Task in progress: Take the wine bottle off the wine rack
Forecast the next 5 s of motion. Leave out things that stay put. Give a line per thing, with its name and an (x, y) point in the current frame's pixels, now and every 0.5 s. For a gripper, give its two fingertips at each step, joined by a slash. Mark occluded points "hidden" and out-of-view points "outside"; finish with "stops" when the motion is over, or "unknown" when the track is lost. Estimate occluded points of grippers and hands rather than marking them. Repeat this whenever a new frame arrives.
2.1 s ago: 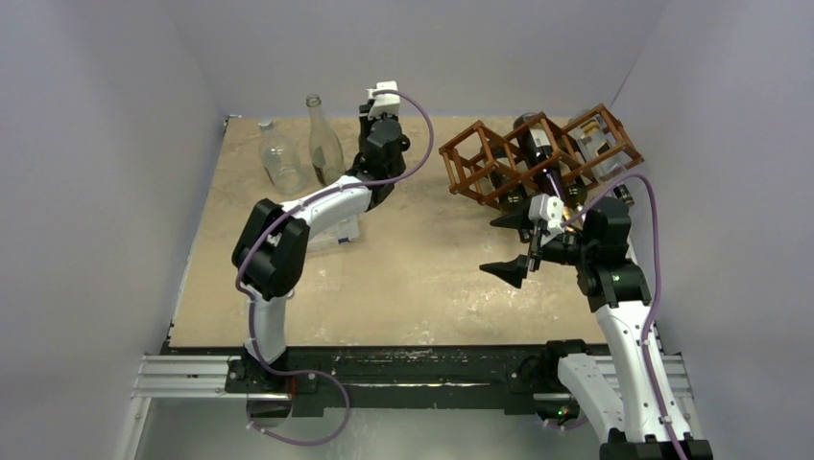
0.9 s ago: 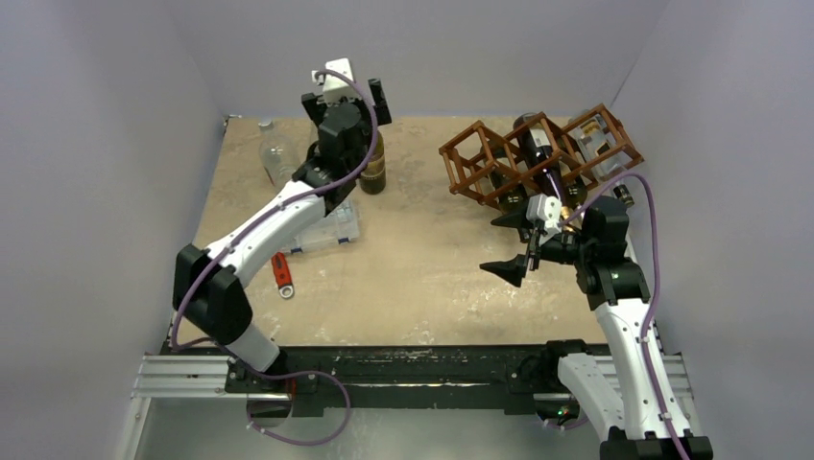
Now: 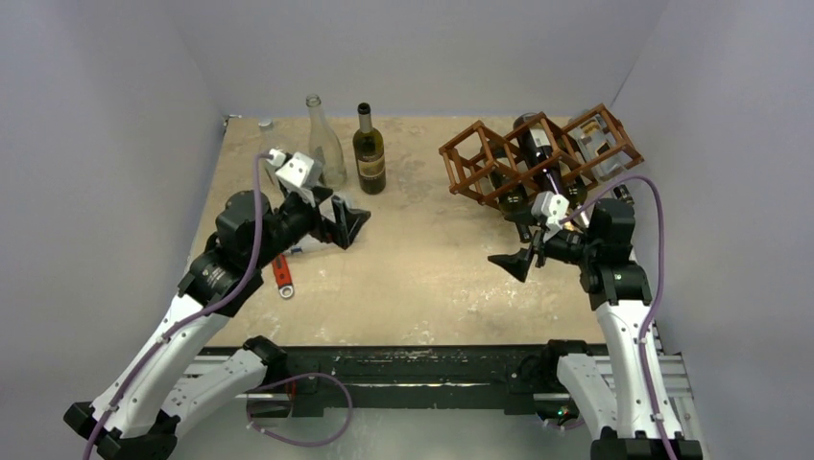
clear square bottle with gold label: (603, 152) (603, 152) (603, 152) (603, 152) (603, 152) (603, 152) (603, 152) (603, 152) (603, 152) (606, 156) (611, 167)
robot's left gripper: (333, 190)/(368, 211) (330, 231)/(361, 256) (328, 236)/(359, 263) stops
robot's right gripper: (488, 256)/(504, 218) (505, 230)/(529, 198) (559, 184)/(600, 168) (591, 189)/(632, 177) (593, 199)/(627, 188) (600, 193)/(625, 184) (608, 190)/(623, 184) (607, 191)/(624, 186) (610, 191)/(624, 186) (616, 201)/(629, 197) (621, 215)/(635, 212)

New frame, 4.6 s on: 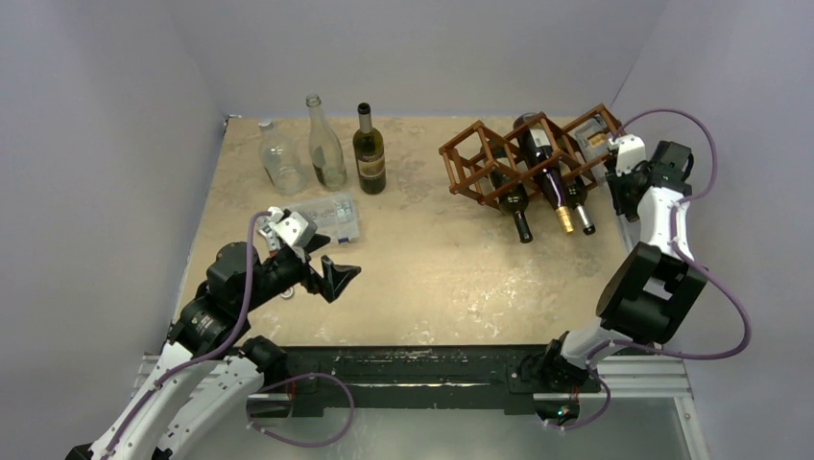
clear square bottle with gold label: (607, 158) (613, 170) (614, 174) (614, 174) (614, 173) (614, 172) (612, 174) stops
robot's right gripper: (617, 206)/(630, 202) (621, 218)/(635, 215) (621, 221)/(635, 218) (620, 221)/(634, 218) (624, 216)/(639, 214) (624, 216)/(638, 214) (620, 221)/(633, 219) (611, 235)/(623, 233) (603, 241)/(614, 240) (589, 245)/(610, 242) (585, 242)/(610, 239)

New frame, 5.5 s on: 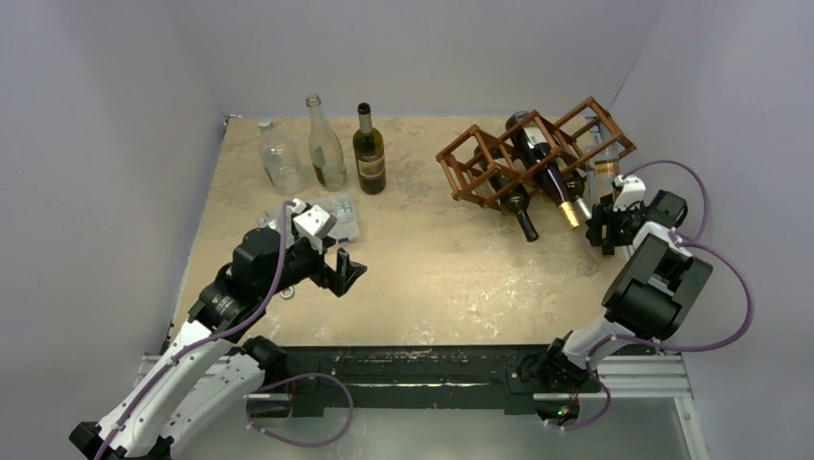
robot's right gripper: (586, 233)/(612, 230) (584, 227)/(611, 223) (584, 226)/(608, 223) (581, 227)/(606, 223) (579, 225)/(607, 221) (579, 220)/(609, 216) (579, 217)/(609, 212) (580, 214)/(610, 209) (582, 214)/(611, 207) (582, 214)/(612, 207) (584, 211)/(617, 202)

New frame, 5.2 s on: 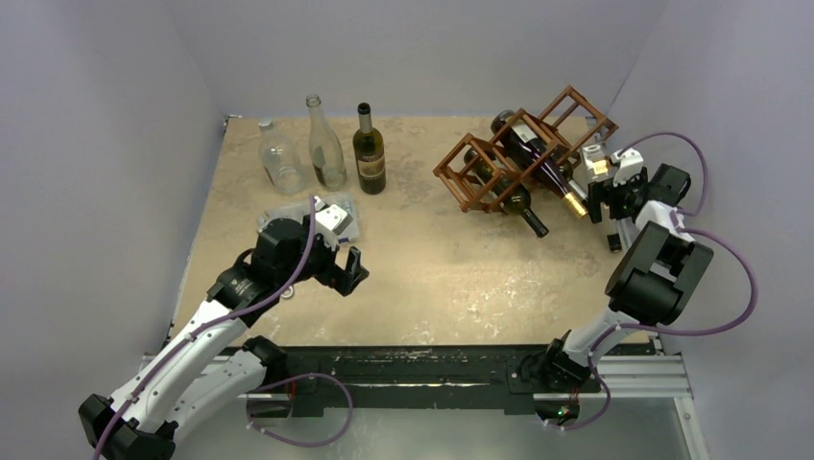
clear square bottle with gold label: (600, 184) (608, 192) (617, 198) (614, 203) (613, 205) (623, 194) (619, 183) (575, 166) (490, 192) (480, 200) (478, 200)
robot's left gripper: (338, 249)/(367, 272) (338, 249)/(368, 272) (338, 249)/(367, 272) (338, 249)/(367, 272) (338, 249)/(367, 272) (337, 247)/(366, 271) (337, 248)/(366, 272) (356, 249)/(377, 279) (412, 262)/(429, 289) (471, 259)/(496, 271) (492, 251)/(514, 257)
robot's right gripper: (585, 208)/(618, 197) (587, 208)/(615, 199) (586, 210)/(618, 200) (590, 221)/(619, 211) (594, 229)/(617, 220) (614, 216)/(642, 208) (618, 197)/(649, 189) (557, 175)/(581, 163) (486, 202)/(496, 193) (474, 204)/(480, 203) (471, 202)/(477, 203)

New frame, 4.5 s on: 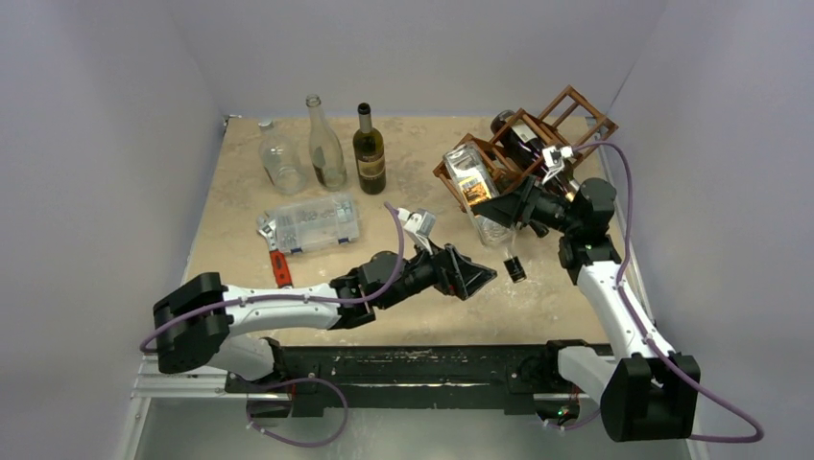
clear square bottle with gold label: (480, 200) (478, 200) (476, 200) (476, 202) (475, 204) (463, 210) (439, 233) (431, 262) (432, 301) (428, 290) (425, 290)
robot's left gripper: (471, 259)/(495, 271) (492, 251)/(514, 257) (506, 258)/(520, 265) (506, 254)/(510, 256) (477, 262)/(482, 265) (448, 258)/(452, 260) (415, 274)/(420, 275) (393, 291)/(398, 292) (388, 294)/(395, 296) (394, 278)/(403, 280) (408, 274)/(415, 281)
robot's right gripper: (474, 204)/(480, 203) (471, 202)/(477, 203) (468, 205)/(474, 205) (468, 206)/(474, 202) (466, 214)/(472, 211) (464, 223)/(473, 214) (466, 242)/(475, 221) (470, 255)/(478, 223) (464, 284)/(461, 243) (437, 301)/(431, 261) (433, 303)/(426, 262)

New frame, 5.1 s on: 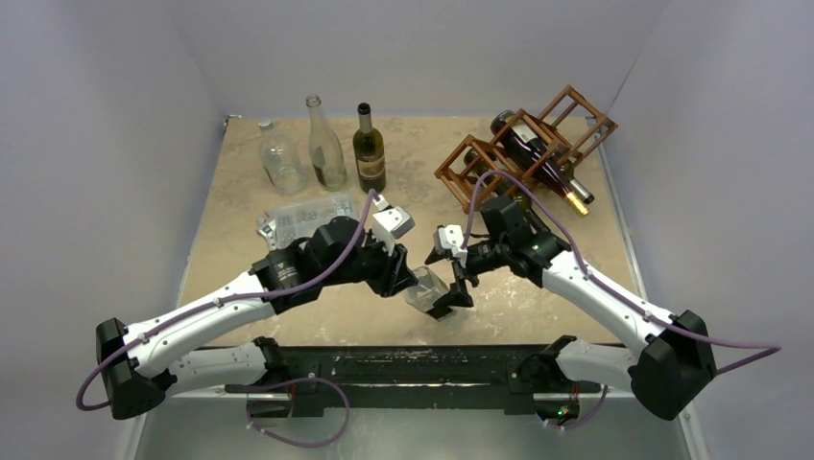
clear square bottle with gold label: (425, 290) (430, 283) (436, 277) (442, 274) (449, 271) (451, 270) (452, 269) (452, 269) (450, 269) (425, 265) (397, 231)
robot's left gripper: (411, 271)/(417, 279) (425, 259)/(430, 268) (430, 239)/(448, 265) (437, 227)/(456, 250) (435, 215)/(452, 238) (437, 221)/(454, 241) (447, 228)/(454, 236) (447, 222)/(458, 234) (449, 225)/(455, 232) (429, 224)/(436, 231) (393, 183)/(402, 188)
robot's right gripper: (433, 304)/(426, 264) (432, 299)/(425, 271) (436, 285)/(432, 258) (443, 281)/(440, 255) (446, 278)/(443, 253) (448, 277)/(444, 252) (449, 277)/(445, 253) (449, 277)/(445, 253) (449, 278)/(445, 253) (453, 283)/(448, 246) (459, 282)/(457, 242)

